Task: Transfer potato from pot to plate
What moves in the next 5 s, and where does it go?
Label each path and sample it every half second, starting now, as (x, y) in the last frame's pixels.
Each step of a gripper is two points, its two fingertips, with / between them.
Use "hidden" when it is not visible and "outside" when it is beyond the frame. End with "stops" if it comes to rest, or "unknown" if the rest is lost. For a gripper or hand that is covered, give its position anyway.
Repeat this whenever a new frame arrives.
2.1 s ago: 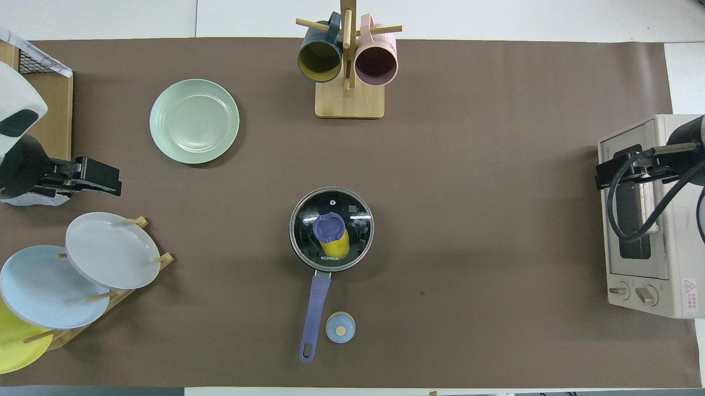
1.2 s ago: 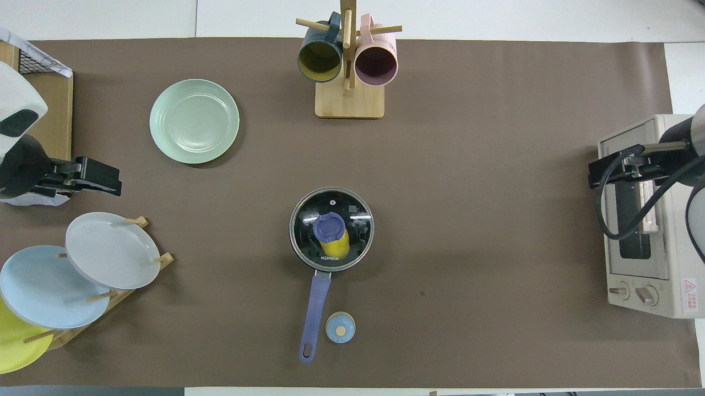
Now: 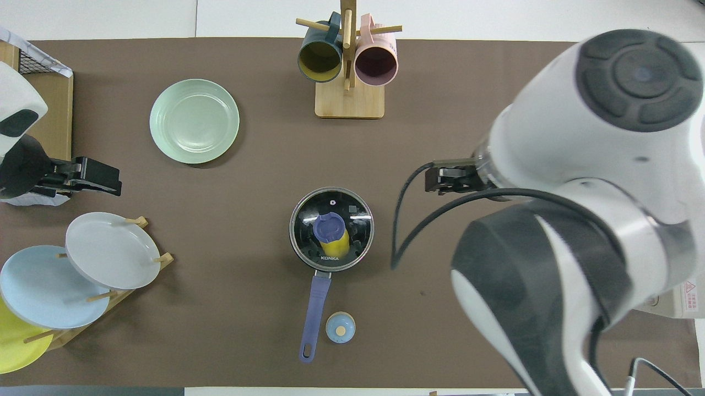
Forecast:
glass lid with blue knob: (332, 229) (332, 229) (332, 229) (332, 229) (332, 229) (334, 228) (387, 193) (454, 170) (517, 173) (516, 190) (514, 196)
robot's left gripper: (114, 187)/(51, 188) (114, 187)/(51, 188) (114, 187)/(51, 188) (114, 187)/(51, 188) (114, 187)/(51, 188) (114, 187)/(51, 188) (114, 187)/(51, 189) (119, 184)/(56, 187) (169, 184)/(107, 191) (282, 203)/(229, 214) (333, 216)/(290, 229)
robot's right gripper: (499, 188)/(440, 188) (372, 209)/(319, 205) (350, 223)/(304, 223) (353, 227)/(309, 230) (353, 228)/(312, 231) (348, 228)/(318, 230) (377, 197)/(345, 199) (475, 156)/(442, 162) (545, 163)/(515, 169) (536, 188)/(508, 193) (536, 190)/(507, 196)

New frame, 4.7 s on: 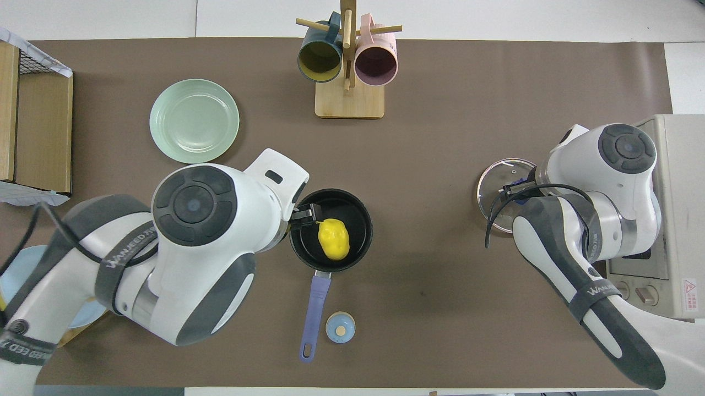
yellow potato: (334, 239) (334, 239) (334, 239) (334, 239) hidden (334, 239) (301, 209) (251, 171) (196, 127) (185, 113) (191, 118)
robot's left gripper: (304, 216)/(254, 226) (336, 217)/(295, 229) (346, 226)/(307, 240) (348, 230)/(310, 243) (352, 232)/(316, 245) (346, 233)/(322, 243) (342, 220)/(316, 231) (262, 157)/(230, 167) (186, 112)/(157, 116) (198, 112)/(171, 113) (202, 118)/(174, 118)
robot's right gripper: (535, 190)/(508, 196) (539, 189)/(506, 195) (559, 175)/(516, 184) (620, 165)/(564, 174) (642, 175)/(585, 181) (660, 181)/(599, 187) (673, 187)/(610, 192) (684, 188)/(620, 190) (685, 187)/(621, 190) (682, 186)/(618, 188) (679, 186)/(616, 188)

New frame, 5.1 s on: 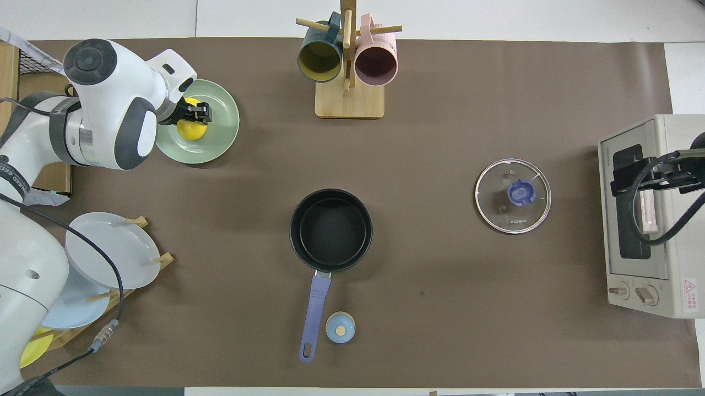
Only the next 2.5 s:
robot's left gripper: (203, 117)/(172, 118) (188, 108)/(145, 110) (107, 128)/(46, 135) (95, 174)/(30, 180) (96, 173)/(31, 180) (98, 169)/(36, 174)

